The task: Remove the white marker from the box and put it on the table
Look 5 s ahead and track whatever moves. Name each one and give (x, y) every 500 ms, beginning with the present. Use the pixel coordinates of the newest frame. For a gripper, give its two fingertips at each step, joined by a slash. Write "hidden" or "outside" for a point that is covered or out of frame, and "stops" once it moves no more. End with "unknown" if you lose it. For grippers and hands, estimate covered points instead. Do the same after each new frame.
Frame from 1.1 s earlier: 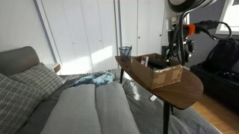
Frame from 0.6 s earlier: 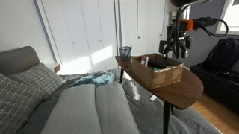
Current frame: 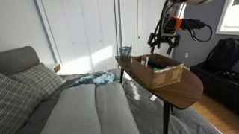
white marker: (146, 64) (146, 64) (146, 64) (145, 61) (151, 52) (170, 39) (178, 46) (185, 53) (183, 56) (178, 61) (175, 70)
gripper: (167, 54)/(152, 53) (155, 58)/(144, 56) (150, 64)/(143, 63) (145, 63)/(143, 62) (146, 43)/(144, 42) (170, 40)/(167, 40) (181, 50)/(179, 50) (183, 54)/(181, 54) (179, 57)/(178, 57) (176, 61)/(175, 62) (174, 70)/(171, 71)

